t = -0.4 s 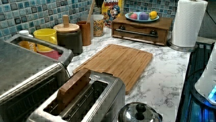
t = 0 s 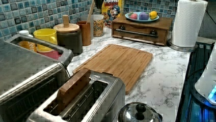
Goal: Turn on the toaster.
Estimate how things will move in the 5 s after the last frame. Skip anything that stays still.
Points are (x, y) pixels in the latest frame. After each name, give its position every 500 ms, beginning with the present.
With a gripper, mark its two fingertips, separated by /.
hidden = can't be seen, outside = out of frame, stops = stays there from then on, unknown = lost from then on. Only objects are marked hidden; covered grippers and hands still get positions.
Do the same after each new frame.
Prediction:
brown toast slice: (74, 92) (74, 92) (74, 92) (74, 92) (74, 92) (74, 92) (74, 92) (74, 92) (74, 92) (74, 92) (74, 99)
black robot gripper: (99, 8)/(100, 8) (99, 18)/(101, 17) (99, 27)/(101, 26) (99, 38)/(100, 37) (102, 52)/(103, 51) (104, 62)/(105, 61) (108, 71)/(109, 70) (109, 73)/(111, 72) (109, 73)/(110, 72) (110, 75)/(111, 74) (109, 86)/(110, 85)

